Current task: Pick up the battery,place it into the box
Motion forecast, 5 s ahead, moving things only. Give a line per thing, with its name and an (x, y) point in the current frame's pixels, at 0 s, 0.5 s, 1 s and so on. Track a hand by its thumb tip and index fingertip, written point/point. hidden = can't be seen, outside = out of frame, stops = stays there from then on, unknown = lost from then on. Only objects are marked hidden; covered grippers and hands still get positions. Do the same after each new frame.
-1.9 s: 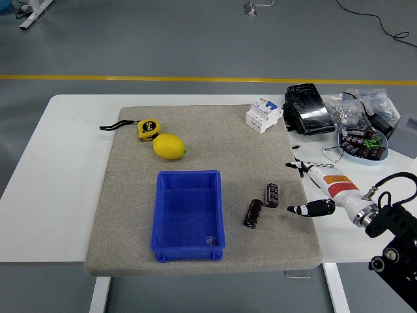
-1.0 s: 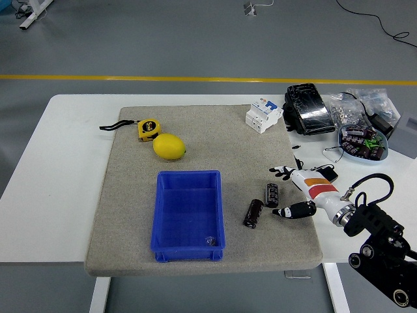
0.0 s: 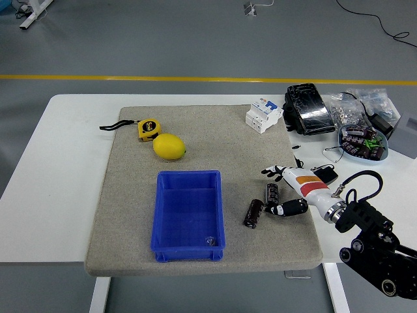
short black cylindrical battery: (272, 195) (274, 192) (276, 190) (268, 184) (235, 177) (202, 208) (190, 218) stops
white and black robot hand: (266, 209)/(262, 172) (266, 203)/(263, 179) (266, 196)/(264, 182) (258, 191)/(256, 176) (226, 186)/(222, 170) (198, 211)/(184, 177) (209, 207)/(196, 157) (230, 204)/(225, 152) (244, 214)/(246, 167) (247, 226)/(250, 181) (244, 231)/(246, 187)

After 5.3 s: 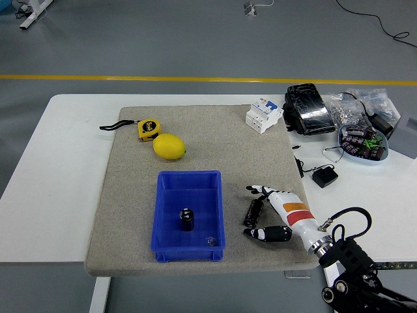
long dark brown cylindrical battery: (253, 213) (253, 212) (253, 209) (246, 195) (220, 182) (194, 194) (188, 203) (191, 205) stops
white and black robot hand: (244, 231)/(246, 188) (245, 226)/(247, 187) (245, 220)/(247, 185) (239, 207)/(241, 174) (213, 197)/(211, 159) (209, 204)/(204, 152) (223, 195)/(223, 138) (260, 172)/(276, 123) (298, 170)/(311, 132) (331, 184)/(326, 156) (337, 178)/(331, 151)

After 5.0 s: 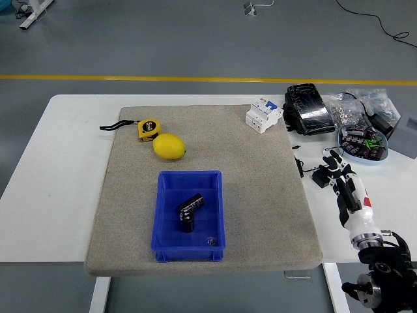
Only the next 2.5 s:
white and black robot hand: (337, 178)/(331, 151) (338, 177)/(332, 151) (337, 177)/(330, 150) (333, 181)/(328, 154) (329, 185)/(324, 158) (328, 186)/(323, 159)

